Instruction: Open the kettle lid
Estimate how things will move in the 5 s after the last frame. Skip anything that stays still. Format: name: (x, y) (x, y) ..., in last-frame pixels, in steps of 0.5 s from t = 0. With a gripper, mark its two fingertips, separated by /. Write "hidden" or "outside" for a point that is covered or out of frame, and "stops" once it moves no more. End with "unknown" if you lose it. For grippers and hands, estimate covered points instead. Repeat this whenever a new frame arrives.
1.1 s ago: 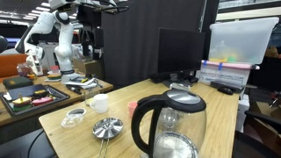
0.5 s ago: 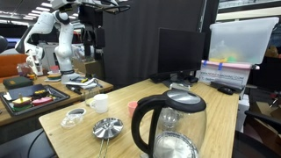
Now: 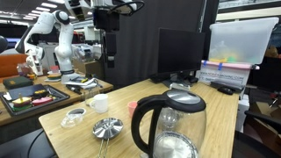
black robot gripper: (106, 64)/(111, 67) (110, 63)/(105, 66) (112, 65)/(106, 69) (119, 71)/(112, 76) (127, 78)/(118, 84) (128, 85)/(123, 89) (129, 91)/(127, 93) (132, 96)/(130, 97) (133, 98)/(131, 99) (134, 100)/(133, 101) (137, 100)/(135, 101)

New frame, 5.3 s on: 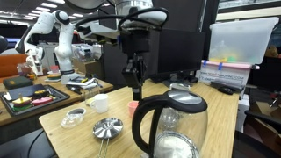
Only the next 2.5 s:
black and silver kettle lid: (185, 101) (182, 91) (179, 82) (176, 76) stops
black robot gripper: (138, 100)/(137, 101) (135, 108)/(134, 110) (132, 117)/(130, 118) (130, 120)/(128, 122) (114, 108)/(112, 110) (92, 98)/(90, 99)

